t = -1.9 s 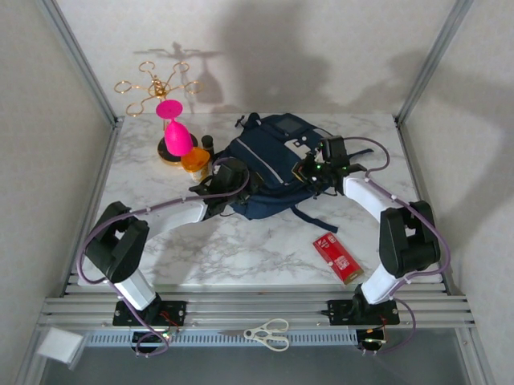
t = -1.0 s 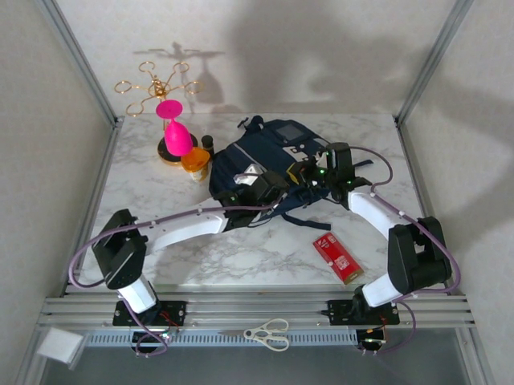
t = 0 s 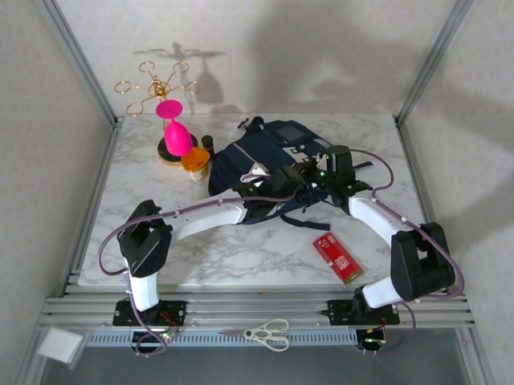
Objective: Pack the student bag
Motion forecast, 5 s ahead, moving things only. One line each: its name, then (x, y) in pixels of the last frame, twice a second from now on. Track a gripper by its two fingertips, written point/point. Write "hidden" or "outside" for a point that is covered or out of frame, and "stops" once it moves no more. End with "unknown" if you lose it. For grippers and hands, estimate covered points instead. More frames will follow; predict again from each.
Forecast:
navy blue backpack: (271, 168) (269, 171) (271, 171) (272, 170) (275, 171) (284, 175) (284, 173) (286, 171) (291, 172) (296, 172) (297, 172)
robot's left gripper: (282, 185)/(284, 182) (270, 191)/(272, 189) (273, 190)/(281, 183) (281, 181)/(282, 180) (279, 184)/(280, 184) (286, 190)/(286, 190) (286, 194)/(286, 194) (283, 193)/(283, 193) (260, 195)/(260, 195) (286, 189)/(291, 191) (293, 191)/(298, 193)
robot's right gripper: (287, 172)/(288, 172) (286, 175)/(286, 175) (288, 172)/(288, 172) (290, 170)/(291, 170) (295, 171)/(295, 171) (307, 170)/(310, 174) (294, 176)/(297, 187) (293, 182)/(293, 182) (317, 184)/(317, 184) (320, 176)/(322, 180) (304, 178)/(307, 186)

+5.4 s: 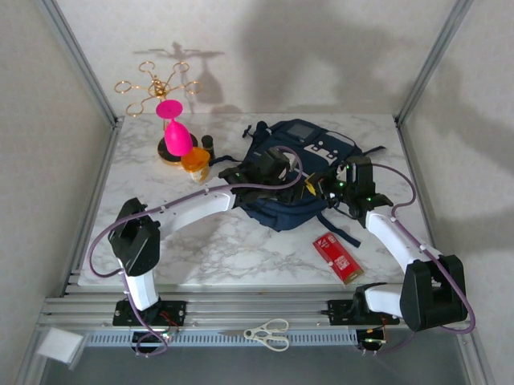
navy blue backpack: (296, 172) (296, 172) (296, 172) (296, 172) (299, 173) (304, 173) stops
flat red packet: (337, 257) (337, 257) (337, 257) (337, 257) (337, 257) (337, 257) (337, 257) (337, 257) (337, 257) (337, 257) (319, 255)
robot's left gripper: (286, 187)/(299, 191) (291, 185)/(307, 187) (288, 191)/(302, 192) (291, 188)/(301, 189) (292, 188)/(293, 188) (281, 183)/(281, 183) (292, 188)/(292, 188) (270, 177)/(270, 177) (256, 190)/(269, 190) (287, 239)/(299, 236) (286, 253)/(297, 247)
robot's right gripper: (307, 181)/(307, 182) (307, 182)/(307, 183) (306, 181)/(306, 182) (306, 181)/(306, 181) (308, 181)/(308, 182) (323, 174)/(325, 179) (308, 172)/(310, 178) (328, 173)/(328, 174) (333, 173)/(348, 193) (336, 232)/(352, 255) (312, 240)/(328, 262)

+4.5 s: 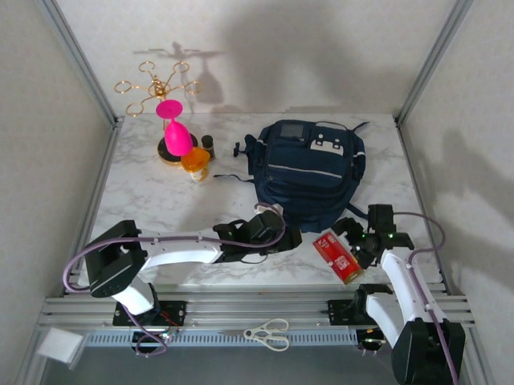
flat red packet: (337, 257) (319, 255) (315, 257) (316, 257) (316, 257) (316, 252) (329, 234) (350, 209) (359, 192) (352, 185) (342, 180)
robot's left gripper: (286, 239)/(299, 236) (286, 253)/(297, 247) (297, 252)/(305, 248) (302, 253)/(306, 252) (302, 251)/(304, 251) (302, 249)/(303, 249) (300, 248)/(303, 247) (298, 173)/(314, 182) (294, 171)/(305, 192) (302, 161)/(308, 173) (309, 159)/(309, 160)
robot's right gripper: (336, 231)/(353, 254) (313, 240)/(329, 262) (318, 241)/(340, 261) (317, 253)/(338, 269) (307, 254)/(324, 268) (304, 253)/(317, 263) (319, 250)/(320, 250) (350, 211)/(350, 211) (361, 192)/(362, 193) (360, 190)/(360, 191) (352, 185)/(352, 186)

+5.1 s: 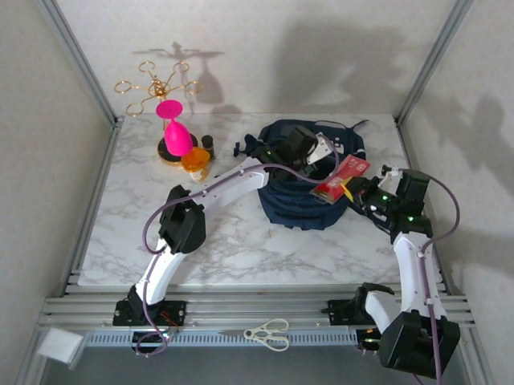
navy blue backpack: (308, 173) (304, 176) (302, 181) stops
flat red packet: (341, 179) (341, 170) (337, 172) (331, 173) (328, 173) (324, 171) (324, 169) hidden hidden hidden hidden
robot's left gripper: (311, 160)/(311, 161) (317, 166)/(318, 167) (327, 170)/(329, 170) (324, 166)/(325, 166) (324, 168)/(325, 168) (323, 167)/(324, 167) (324, 168)/(325, 168) (327, 177)/(338, 179) (288, 188)/(300, 185) (284, 204)/(293, 196) (287, 194)/(288, 192)
robot's right gripper: (343, 183)/(343, 184) (337, 174)/(337, 175) (333, 176)/(333, 177) (330, 173)/(334, 185) (333, 178)/(335, 182) (317, 172)/(319, 174) (350, 163)/(352, 167) (347, 168)/(351, 174) (308, 200)/(320, 204) (305, 213)/(316, 215) (305, 213)/(314, 215)

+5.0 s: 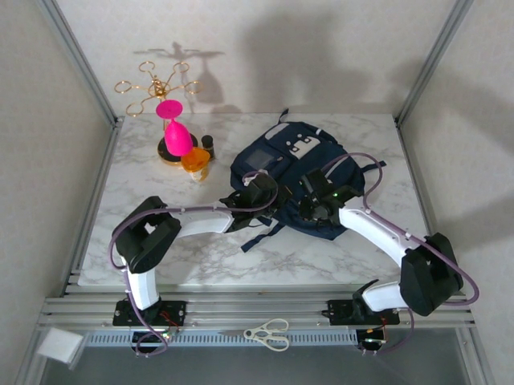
navy blue backpack: (298, 180) (298, 180) (295, 174) (294, 173) (292, 173) (282, 173) (275, 173) (277, 173) (278, 173) (269, 172) (267, 170)
robot's left gripper: (287, 194)/(288, 192) (286, 193)/(287, 193) (277, 178)/(279, 177) (294, 204)/(299, 195) (298, 196)/(298, 196) (252, 184)/(252, 183) (263, 197)/(270, 187) (278, 187)/(280, 180) (277, 186)/(277, 186) (262, 183)/(262, 183) (256, 183)/(262, 175)
robot's right gripper: (305, 213)/(314, 215) (313, 213)/(314, 214) (318, 200)/(319, 201) (317, 202)/(317, 202) (316, 203)/(316, 203) (316, 193)/(316, 193) (304, 194)/(305, 194) (304, 195)/(305, 195) (317, 188)/(317, 188) (309, 181)/(309, 181) (324, 164)/(343, 170)

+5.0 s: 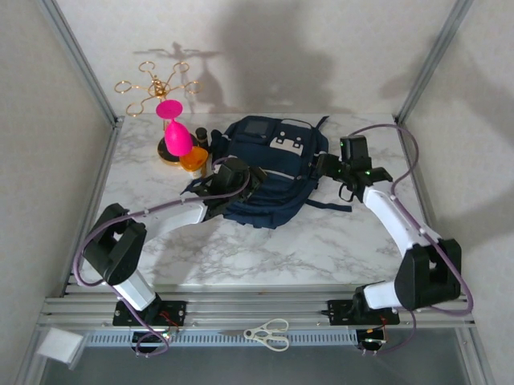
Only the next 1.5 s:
robot's left gripper: (256, 183)/(263, 175) (160, 175)/(184, 157) (136, 197)/(163, 186) (143, 188)/(171, 181)
robot's right gripper: (324, 164)/(344, 169) (367, 169)/(392, 184) (352, 182)/(379, 189) (342, 186)/(369, 188)

